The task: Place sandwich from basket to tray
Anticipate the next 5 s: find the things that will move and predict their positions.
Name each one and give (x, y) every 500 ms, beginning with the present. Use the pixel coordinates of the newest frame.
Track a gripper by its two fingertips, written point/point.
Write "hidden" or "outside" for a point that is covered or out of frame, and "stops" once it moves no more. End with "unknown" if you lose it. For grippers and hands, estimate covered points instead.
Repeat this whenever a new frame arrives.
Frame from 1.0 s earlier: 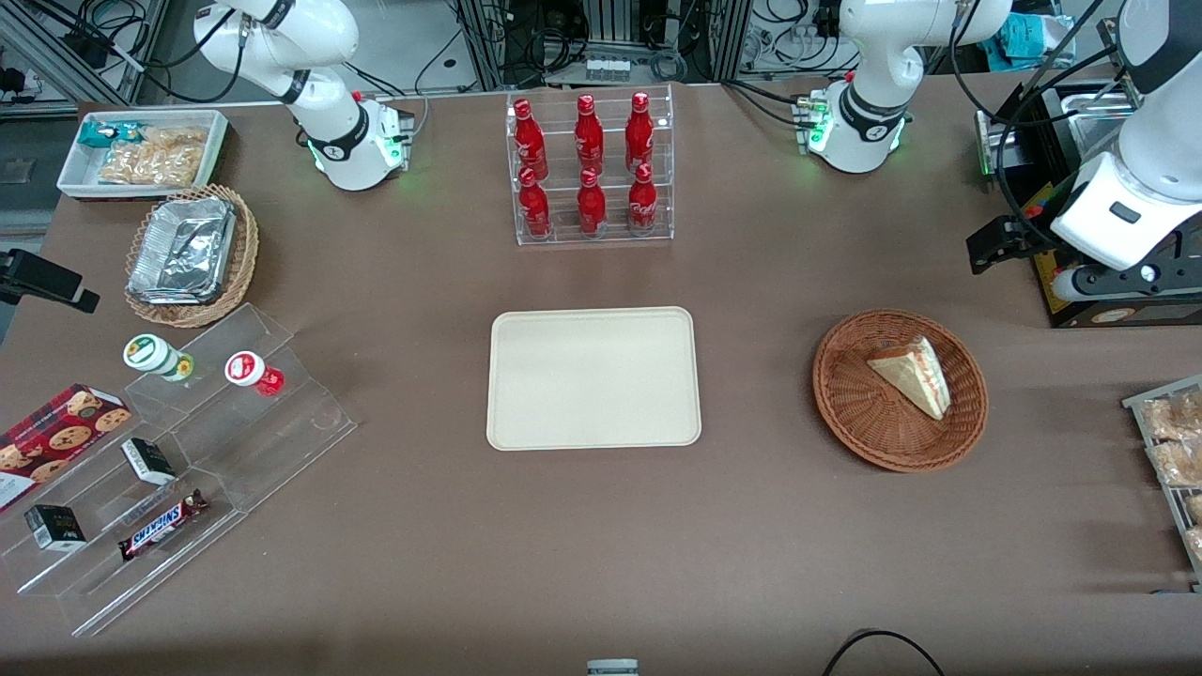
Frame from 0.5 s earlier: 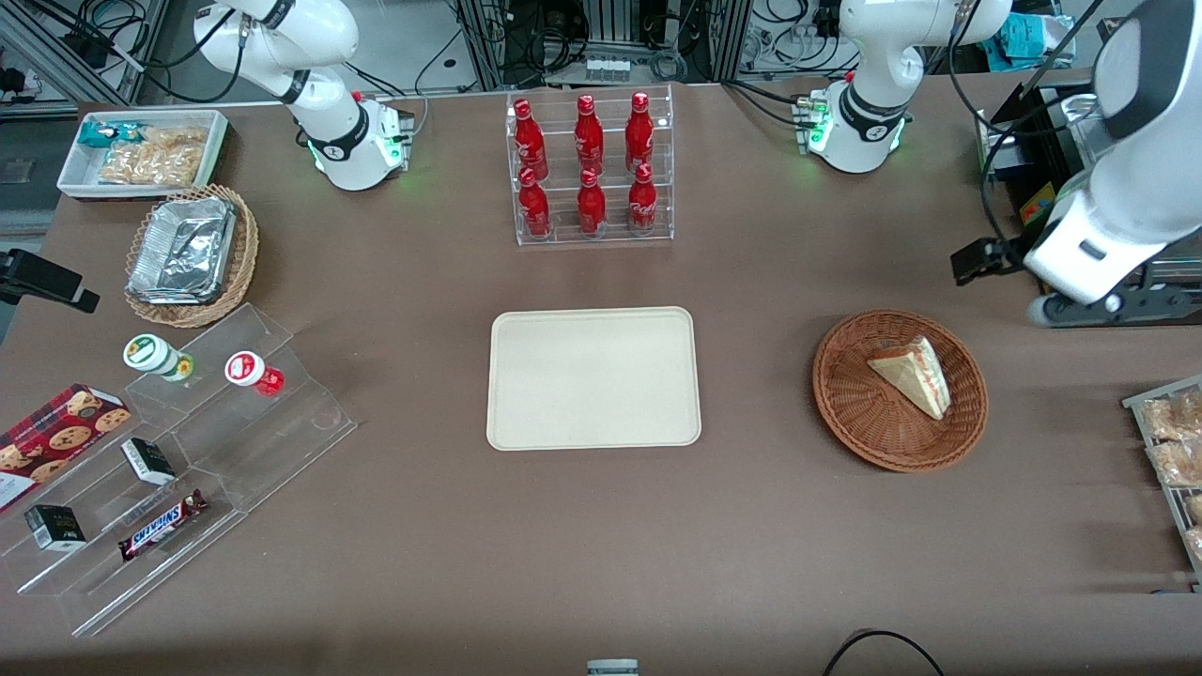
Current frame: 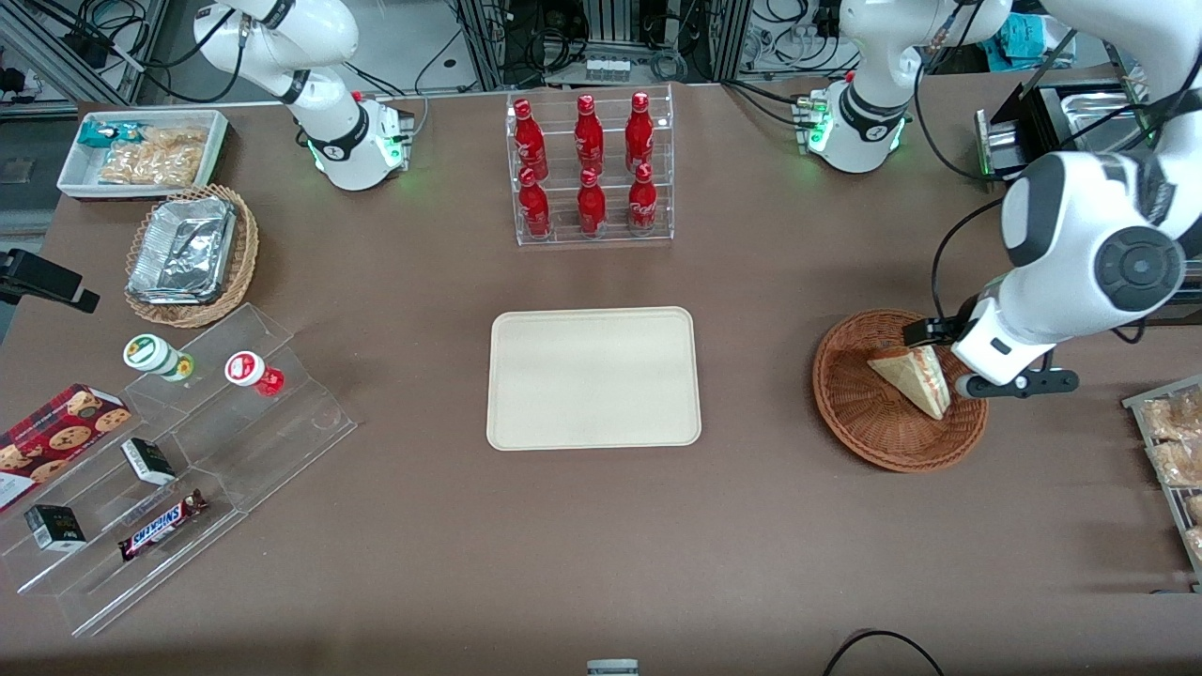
triangular sandwich: (913, 376) (913, 376) (913, 376) (913, 376) (909, 375) (898, 373) (887, 372) (754, 386) (649, 392) (594, 381) (592, 376)
gripper: (915, 341)/(976, 336) (905, 359)/(957, 345) (909, 370)/(941, 332) (908, 374)/(934, 333) (900, 380)/(923, 341) (907, 367)/(913, 356) (884, 349)/(891, 344) (754, 359)/(763, 356) (638, 367)/(645, 366) (591, 357)/(598, 355) (581, 353)/(600, 348)

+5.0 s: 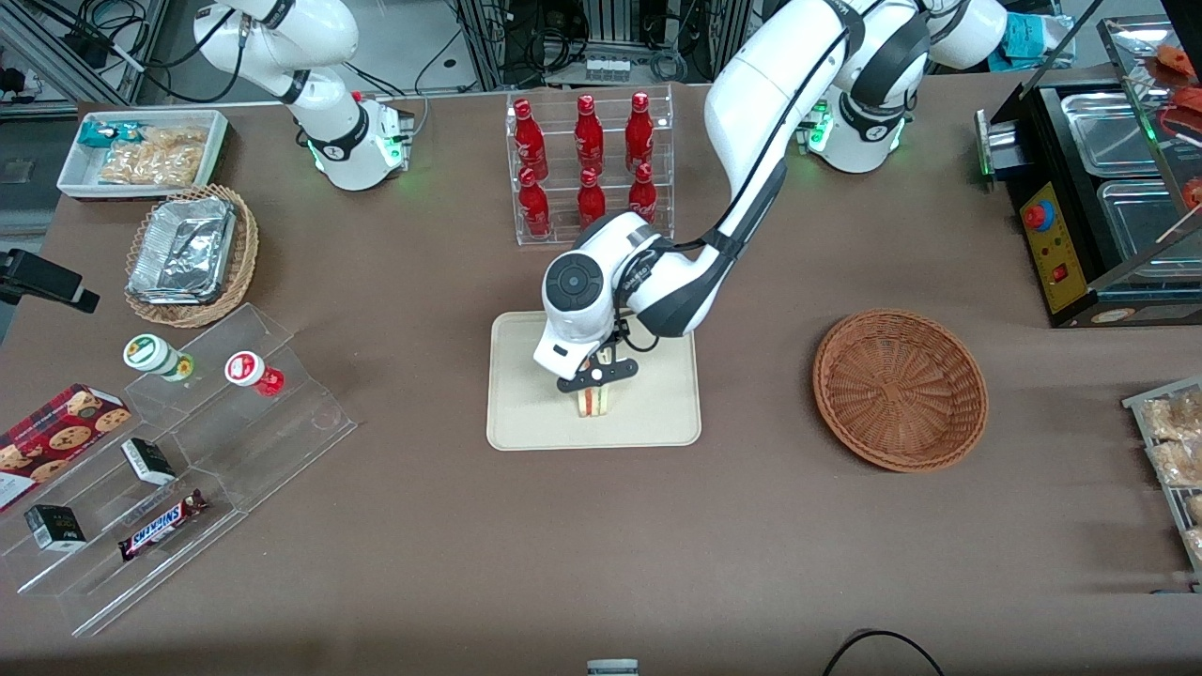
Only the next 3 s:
gripper: (582, 353)/(599, 348) (560, 353)/(609, 340) (623, 353)/(675, 334) (735, 350)/(793, 337) (859, 295)/(924, 293) (950, 261)/(1020, 261) (991, 262)/(1070, 259)

